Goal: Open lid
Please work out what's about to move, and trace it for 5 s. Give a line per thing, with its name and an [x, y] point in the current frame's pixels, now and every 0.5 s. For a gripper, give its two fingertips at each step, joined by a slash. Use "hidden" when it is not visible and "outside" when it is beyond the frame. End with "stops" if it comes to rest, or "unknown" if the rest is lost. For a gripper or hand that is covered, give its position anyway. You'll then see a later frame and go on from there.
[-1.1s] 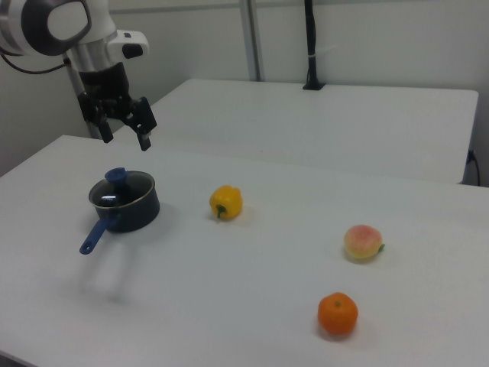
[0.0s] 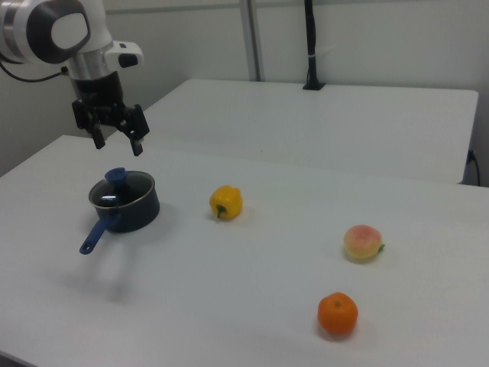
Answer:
glass lid with blue knob: [121, 188] [121, 188] [121, 188] [121, 188] [121, 188] [121, 187] [120, 182] [119, 176] [118, 169] [119, 157] [124, 181]
gripper: [138, 153]/[104, 148] [128, 156]/[100, 148] [132, 161]/[107, 150] [124, 170]/[98, 163] [129, 174]/[104, 168] [133, 175]/[108, 171] [128, 180]/[111, 178] [126, 177]/[109, 174] [126, 157]/[108, 155] [130, 141]/[111, 139] [131, 153]/[108, 151]

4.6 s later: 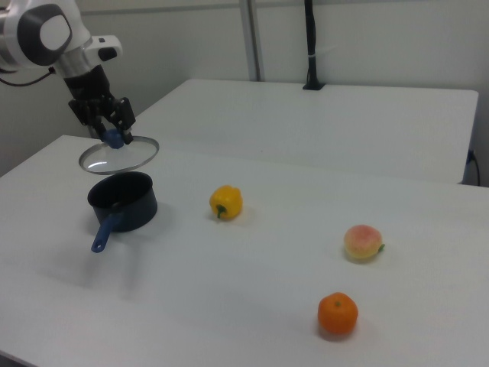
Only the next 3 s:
glass lid with blue knob: [119, 154] [126, 191] [133, 229] [147, 252] [162, 272] [177, 292] [179, 294]
gripper: [129, 142]/[108, 140] [133, 162]/[109, 161] [147, 210]/[120, 209] [177, 262]/[151, 261] [188, 275]/[163, 273] [189, 278]/[161, 276] [187, 231]/[151, 226]

